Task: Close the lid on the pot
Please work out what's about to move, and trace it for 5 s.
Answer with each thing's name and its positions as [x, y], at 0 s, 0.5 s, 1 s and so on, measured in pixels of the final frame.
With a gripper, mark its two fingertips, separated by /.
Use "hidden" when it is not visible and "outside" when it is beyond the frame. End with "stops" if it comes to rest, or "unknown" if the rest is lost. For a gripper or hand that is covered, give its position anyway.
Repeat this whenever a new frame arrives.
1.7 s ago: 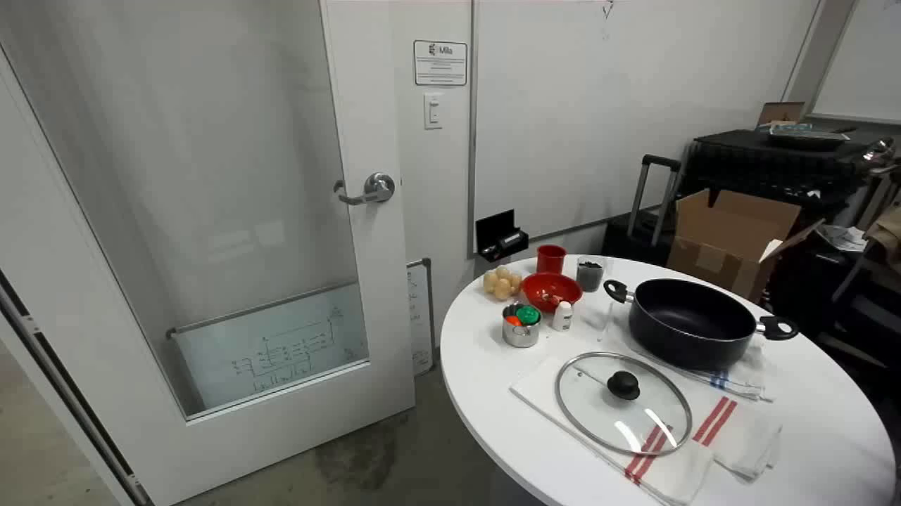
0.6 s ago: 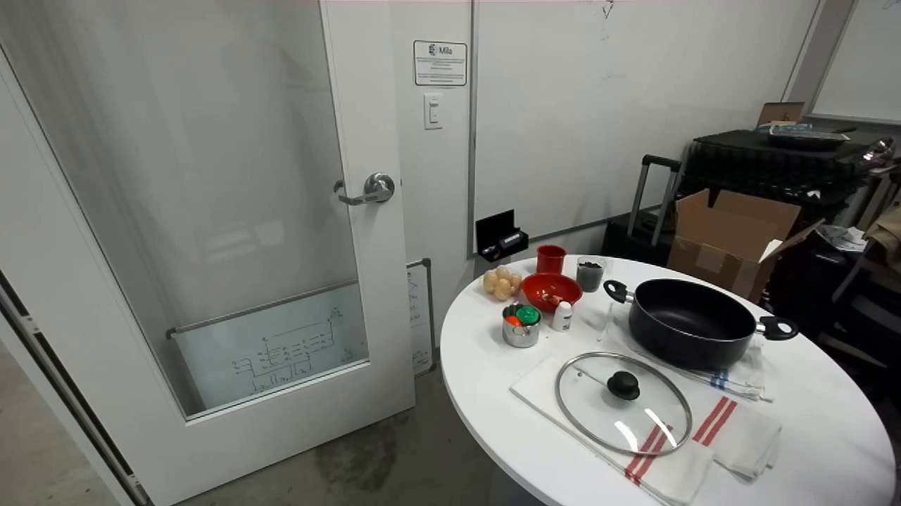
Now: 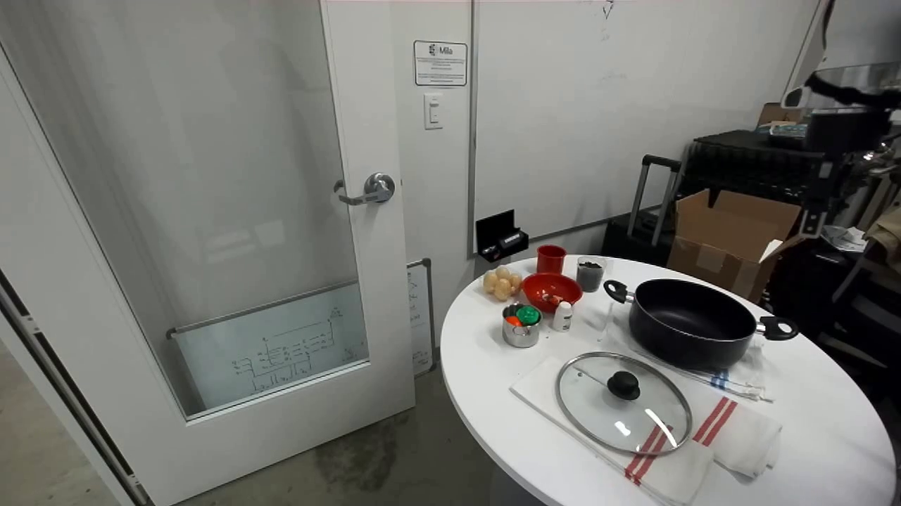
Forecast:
gripper: [820, 221]/[809, 235] [736, 248]/[729, 268] [689, 278]/[682, 301] [661, 309]/[658, 336] [644, 323]/[643, 350] [641, 322]/[640, 349] [637, 335]/[638, 363] [642, 358]/[644, 388] [641, 373]/[644, 403] [635, 377]/[639, 408] [630, 377]/[633, 406]

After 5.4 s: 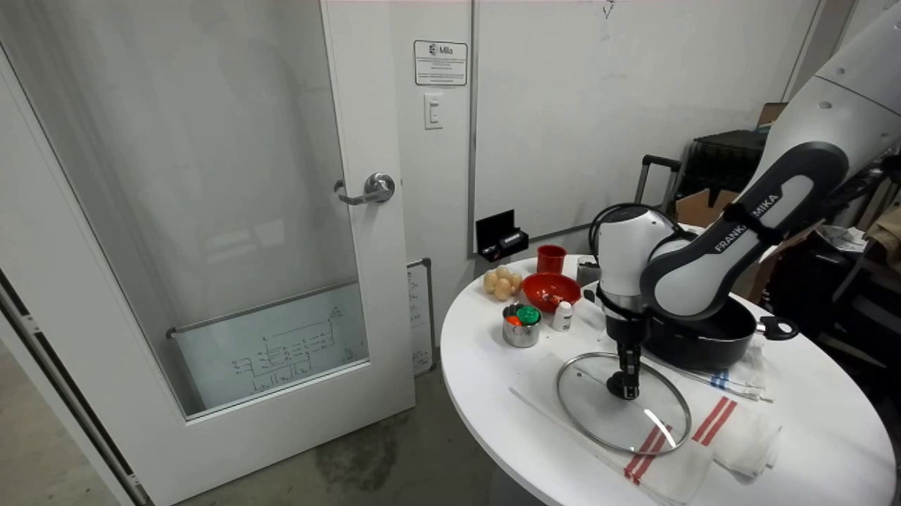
glass pot lid with black knob: [624, 402] [622, 402] [633, 382] [644, 361] [666, 336] [695, 309] [705, 296] [705, 293] [697, 301] stops
gripper: [628, 380]/[630, 396] [628, 380]/[629, 396] [624, 376]/[627, 392] [639, 349]/[641, 365] [674, 313]/[673, 327] [704, 291]/[698, 301] [717, 280]/[710, 287] [714, 278]/[707, 285] [708, 287]/[701, 293] stops

